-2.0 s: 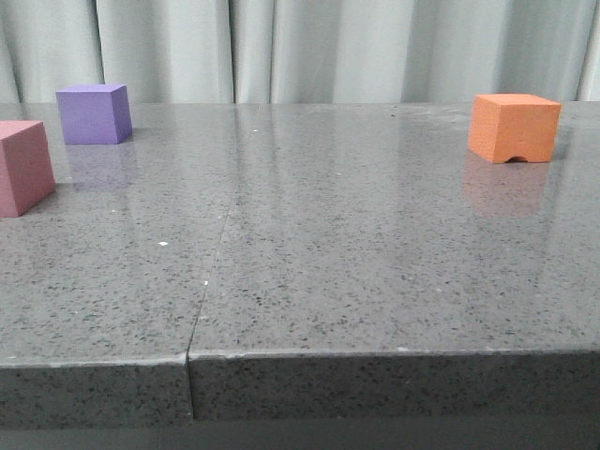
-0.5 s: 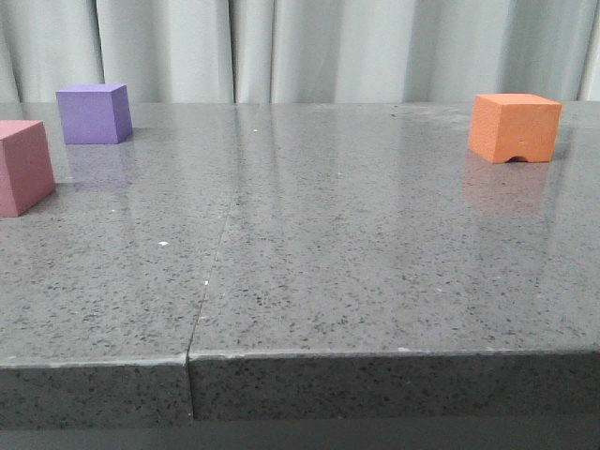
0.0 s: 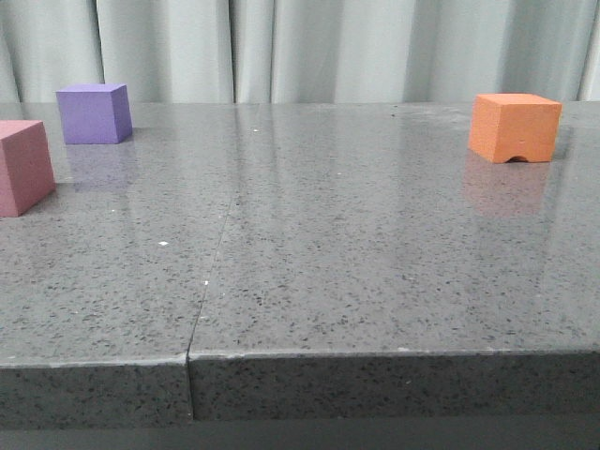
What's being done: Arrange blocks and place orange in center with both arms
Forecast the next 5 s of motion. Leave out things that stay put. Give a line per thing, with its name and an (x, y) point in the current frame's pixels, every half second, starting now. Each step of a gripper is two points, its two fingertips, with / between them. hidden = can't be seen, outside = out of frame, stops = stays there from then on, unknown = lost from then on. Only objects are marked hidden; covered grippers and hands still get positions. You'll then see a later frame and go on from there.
orange block: (515, 127) (515, 127) (515, 127) (515, 127) (515, 127) (515, 127) (516, 126) (514, 121) (437, 123) (359, 125) (310, 129)
right gripper: outside outside outside (506, 51)/(593, 57) (489, 87)/(572, 95) (483, 104)/(563, 107) (481, 115)/(557, 111) (476, 115)/(547, 108) (400, 115)/(471, 114) (323, 115)/(394, 121) (273, 114)/(349, 129)

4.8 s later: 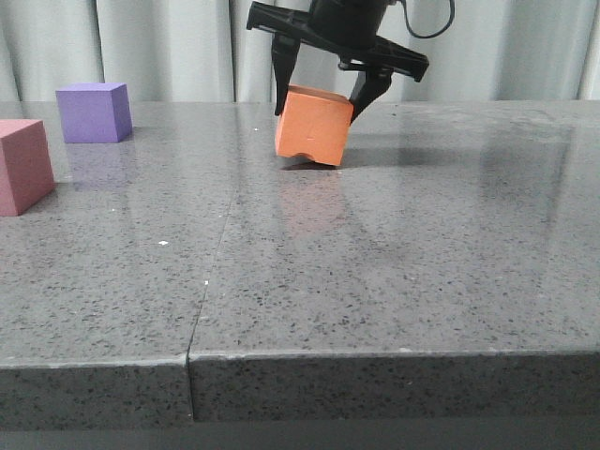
right gripper: (277, 115)/(348, 125) (267, 112)/(350, 135) (265, 69)/(345, 94) (262, 26)/(340, 53) outside outside (592, 21)/(598, 28) outside outside outside outside

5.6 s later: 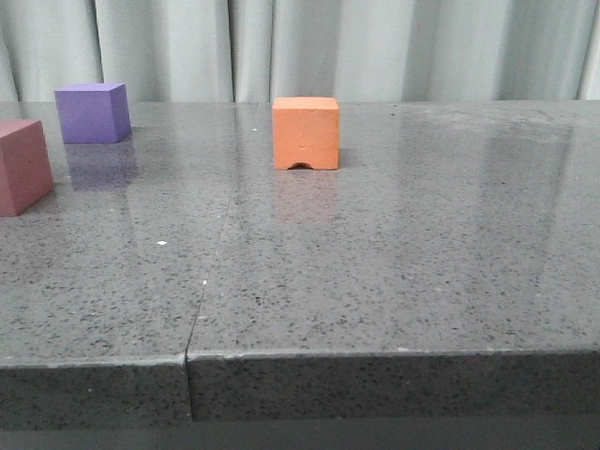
orange block: (307, 133) (307, 133) (307, 133) (307, 133) (296, 103) (285, 73) (213, 35) (111, 4) (62, 0) (51, 29) (53, 78)
left gripper: outside (224, 38)/(216, 0) (308, 102)/(296, 49) (323, 148)/(313, 114) (314, 115)/(296, 87) (305, 82)/(278, 60) (236, 42)/(196, 26) (165, 12)/(114, 0) (80, 3)/(13, 0) (81, 33)/(13, 27) (84, 84)/(12, 71)

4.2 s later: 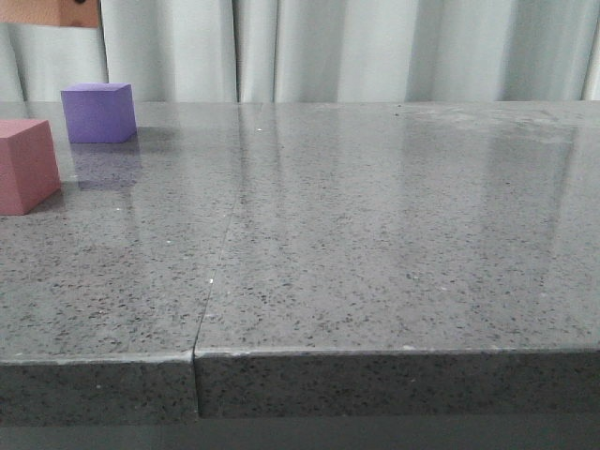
orange block: (50, 0) (51, 49) (53, 98) (55, 130) stops
left gripper: (80, 3)/(13, 0) (83, 54)/(12, 44) (85, 104)/(12, 89) (92, 135)/(11, 118) (96, 120)/(9, 106) (77, 47)/(2, 36) outside outside outside outside outside

